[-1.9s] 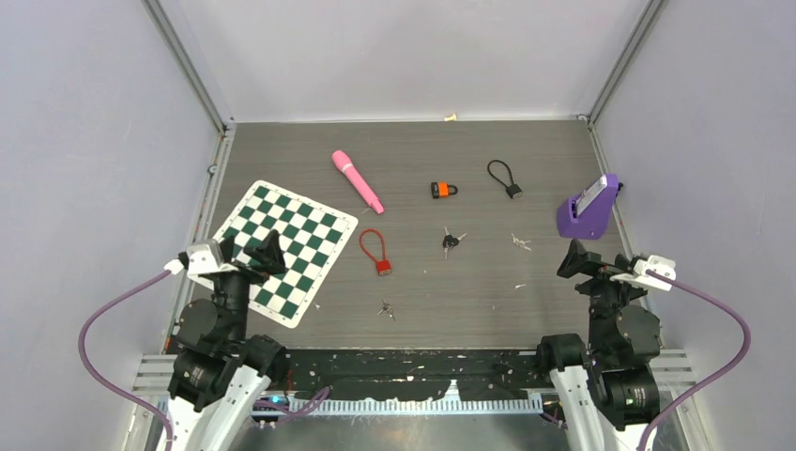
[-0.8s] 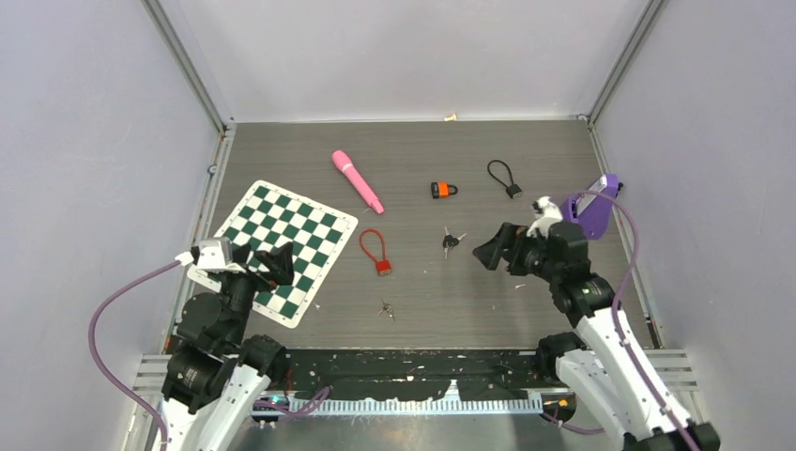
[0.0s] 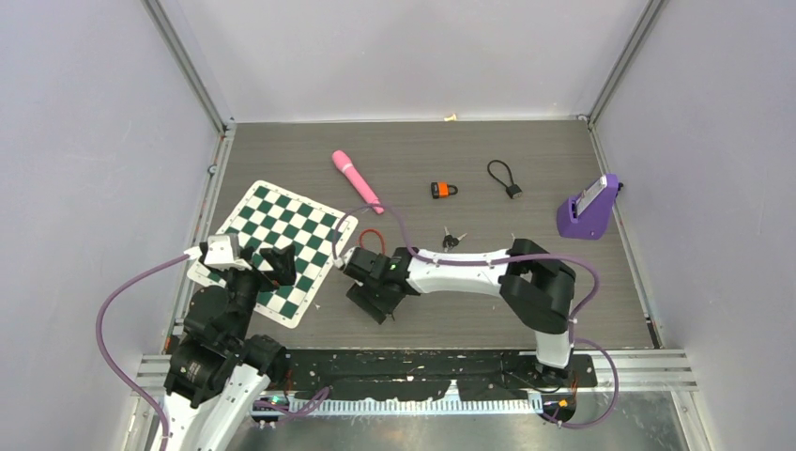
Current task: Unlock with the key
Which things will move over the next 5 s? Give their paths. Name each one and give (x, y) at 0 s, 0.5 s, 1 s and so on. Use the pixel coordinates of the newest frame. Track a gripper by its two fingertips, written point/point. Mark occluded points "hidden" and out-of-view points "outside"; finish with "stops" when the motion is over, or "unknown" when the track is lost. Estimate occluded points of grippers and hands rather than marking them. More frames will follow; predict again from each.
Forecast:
small silver keys: (387, 310) (387, 310) (392, 310) (400, 310) (408, 310) (411, 310) (414, 309) hidden (423, 301) stops
robot's left gripper: (253, 246)/(292, 243) (253, 246)/(291, 243) (253, 246)/(292, 244) (270, 247)/(306, 246) (275, 248)/(310, 248) (275, 248)/(310, 248) (282, 250)/(315, 250) (318, 259)/(344, 258) (330, 263)/(353, 262) (325, 264)/(349, 264) (324, 267)/(349, 266)
robot's right gripper: (379, 315)/(393, 297) (387, 319)/(395, 304) (395, 302)/(395, 301) (423, 300)/(424, 300) (400, 311)/(415, 301) (411, 310)/(422, 300) (413, 304)/(415, 303) (415, 288)/(415, 287) (414, 287)/(415, 287) (434, 312)/(445, 303) (427, 301)/(439, 294)

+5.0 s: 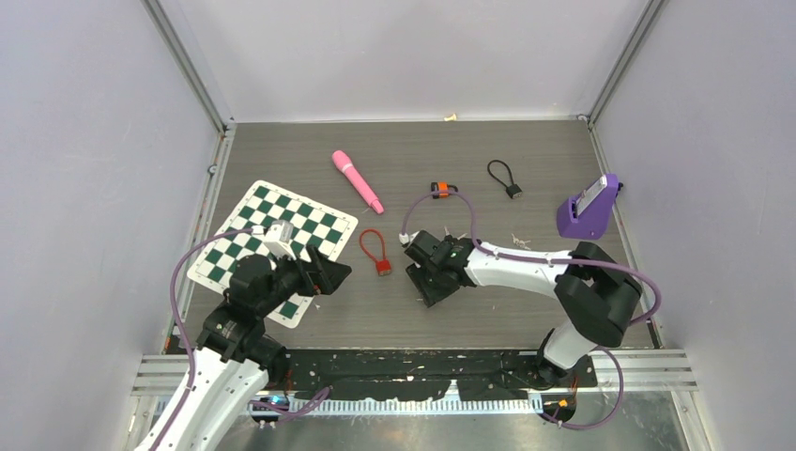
small silver keys: (423, 301) hidden hidden (412, 264) hidden hidden hidden (379, 257) (376, 255) (373, 248) (372, 247)
robot's left gripper: (324, 267)/(349, 266) (325, 268)/(350, 267) (338, 271)/(359, 269) (358, 268)/(375, 265) (372, 265)/(385, 261) (384, 258)/(392, 255) (392, 260)/(393, 260) (382, 252)/(382, 252) (373, 243)/(373, 243) (369, 235)/(370, 234) (369, 235)/(369, 235)
robot's right gripper: (427, 302)/(439, 295) (427, 299)/(432, 296) (427, 297)/(428, 296) (413, 269)/(414, 268) (401, 264)/(402, 263) (390, 270)/(391, 269) (393, 270)/(394, 269) (390, 274)/(411, 252) (389, 274)/(405, 247) (371, 266)/(380, 251) (366, 257)/(373, 246)

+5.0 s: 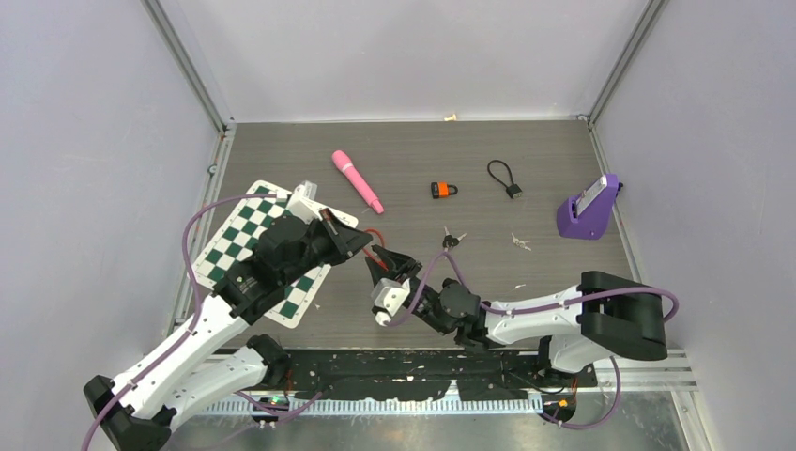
small silver keys: (372, 247) (371, 247) (370, 248) (386, 248) stops
robot's left gripper: (368, 235)/(369, 235) (367, 236)/(367, 236) (362, 236)/(366, 235) (356, 233)/(372, 235) (380, 228)/(388, 238) (384, 232)/(389, 240) stops
robot's right gripper: (366, 257)/(373, 246) (368, 251)/(372, 246) (371, 248)/(371, 247) (395, 238)/(395, 238) (388, 257)/(388, 257) (390, 252)/(391, 252) (390, 251)/(390, 251) (392, 255)/(395, 242) (390, 252)/(392, 244) (389, 251)/(389, 248) (389, 250)/(389, 250)

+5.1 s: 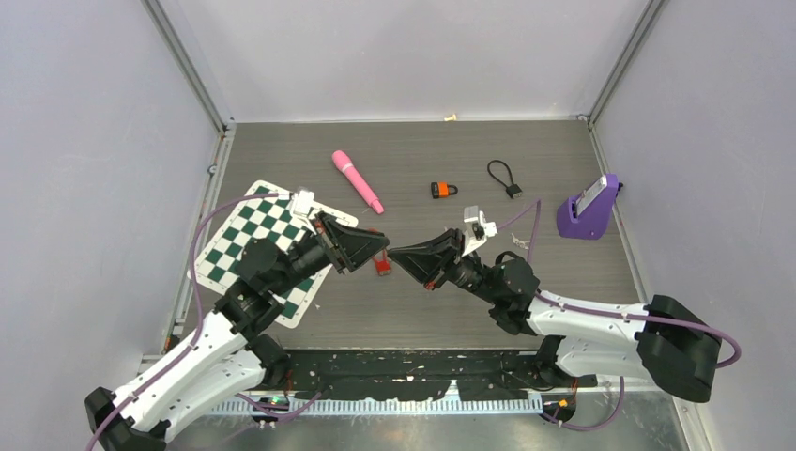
red cable padlock: (376, 252) (376, 252) (376, 252) (376, 252) (374, 253) (376, 235) stops
small silver keys: (386, 253) (413, 246) (428, 259) (430, 260) (430, 262) (408, 272) (395, 274) (391, 271) (393, 269) stops
robot's left gripper: (382, 233)/(386, 236) (344, 231)/(377, 225) (351, 258)/(388, 251) (369, 265)/(398, 258) (374, 265)/(384, 262) (376, 247)/(387, 241) (378, 256)/(388, 248) (382, 252)/(391, 244) stops
robot's right gripper: (389, 251)/(389, 251) (416, 246)/(416, 245) (431, 256)/(432, 256) (435, 259)/(435, 259) (435, 260)/(435, 260) (410, 271)/(410, 271) (396, 272)/(396, 272) (391, 271)/(391, 271) (394, 268)/(394, 268) stops

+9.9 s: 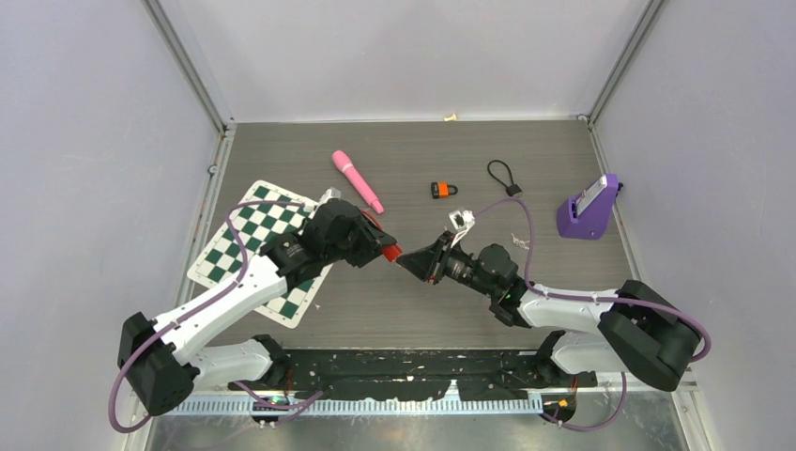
red cable padlock: (377, 237) (376, 238) (377, 234) (376, 231) (375, 234) (371, 232) (367, 230) (369, 234) (398, 264) (408, 272) (408, 272)
small silver keys: (397, 262) (397, 263) (399, 260) (399, 258) (397, 260) (394, 260) (389, 260) (390, 264) (415, 292) (422, 300) (422, 300)
robot's left gripper: (384, 249)/(393, 241) (385, 252)/(393, 243) (383, 256)/(396, 242) (383, 261)/(400, 243) (385, 254)/(397, 242) (386, 253)/(394, 245) (380, 251)/(386, 244) (377, 245)/(381, 239) (376, 232)/(377, 230) (348, 261)/(371, 246) (341, 283)/(366, 268)
robot's right gripper: (399, 256)/(401, 255) (400, 258)/(401, 257) (400, 254)/(400, 254) (400, 251)/(401, 251) (398, 254)/(398, 254) (396, 254)/(396, 254) (390, 251)/(390, 251) (388, 246)/(388, 246) (401, 240)/(401, 241) (406, 257)/(422, 256) (409, 297)/(429, 289)

